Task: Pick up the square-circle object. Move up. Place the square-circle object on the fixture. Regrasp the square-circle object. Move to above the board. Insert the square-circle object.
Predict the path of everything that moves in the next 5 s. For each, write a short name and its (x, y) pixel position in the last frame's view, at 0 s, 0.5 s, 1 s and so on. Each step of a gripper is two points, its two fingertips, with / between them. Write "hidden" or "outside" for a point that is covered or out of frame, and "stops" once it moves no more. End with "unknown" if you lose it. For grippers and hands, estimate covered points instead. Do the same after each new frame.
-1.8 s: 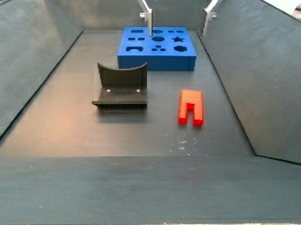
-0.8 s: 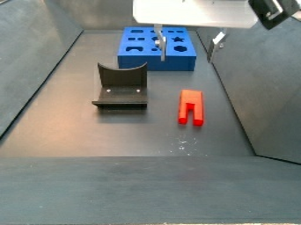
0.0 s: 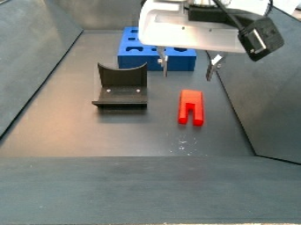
red square-circle peg: (191, 107) (191, 107) (191, 107) (191, 107) (191, 107) (192, 105) (194, 104) (196, 96) (199, 81) (202, 61) (205, 38)
gripper: (167, 75)/(205, 78) (168, 82)/(204, 86) (172, 90)/(206, 94) (174, 98)/(207, 103) (174, 101)/(207, 106) (184, 102)/(199, 104) (185, 100)/(200, 102) (187, 94)/(202, 96) (188, 78)/(204, 81) (192, 59)/(209, 61) (197, 31)/(217, 34)

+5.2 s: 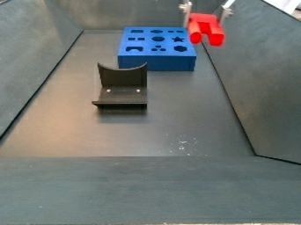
red square-circle peg: (206, 29) (184, 23) (165, 23) (147, 24) (134, 26) (128, 29) (123, 31) (122, 66) (121, 80) stops
gripper: (192, 27)/(211, 29) (172, 21)/(190, 24) (153, 18)/(171, 20) (137, 20)/(155, 22) (120, 22)/(138, 24) (111, 20)/(129, 21) (113, 29)/(131, 29) (114, 62)/(130, 61) (114, 76)/(129, 75) (104, 72)/(137, 72) (99, 48)/(135, 48)

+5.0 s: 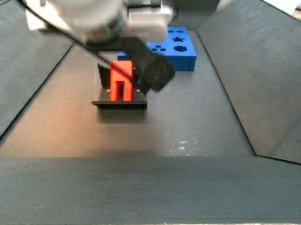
gripper: (99, 48)/(135, 48) (97, 24)/(135, 23) (99, 7)/(138, 4) (99, 9)/(138, 5) (98, 10)/(138, 6) (99, 9)/(140, 6) (98, 7)/(141, 5) (98, 6)/(140, 3) (102, 24)/(143, 20) (106, 52)/(143, 49) (107, 71)/(142, 69)

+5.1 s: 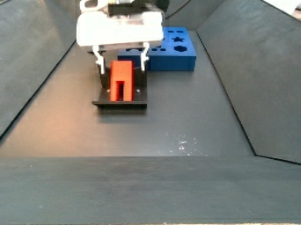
red square-circle peg: (122, 80) (124, 72) (126, 45) (127, 18) (129, 0) hidden hidden hidden hidden hidden hidden
gripper: (107, 75)/(141, 72) (117, 67)/(132, 66) (119, 40)/(135, 40) (120, 11)/(138, 12) outside outside outside outside outside outside outside

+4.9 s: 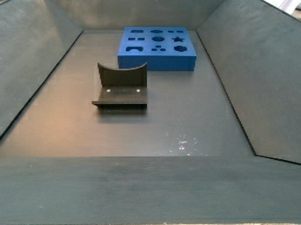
red square-circle peg: hidden hidden hidden (173, 0) (177, 0) (180, 1) (180, 4) (180, 7) (180, 9) (179, 11) (178, 14)
gripper: outside outside outside outside outside outside outside (175, 3)/(186, 2) (175, 5)/(186, 4) (173, 8)/(184, 7) (172, 11)/(183, 10)

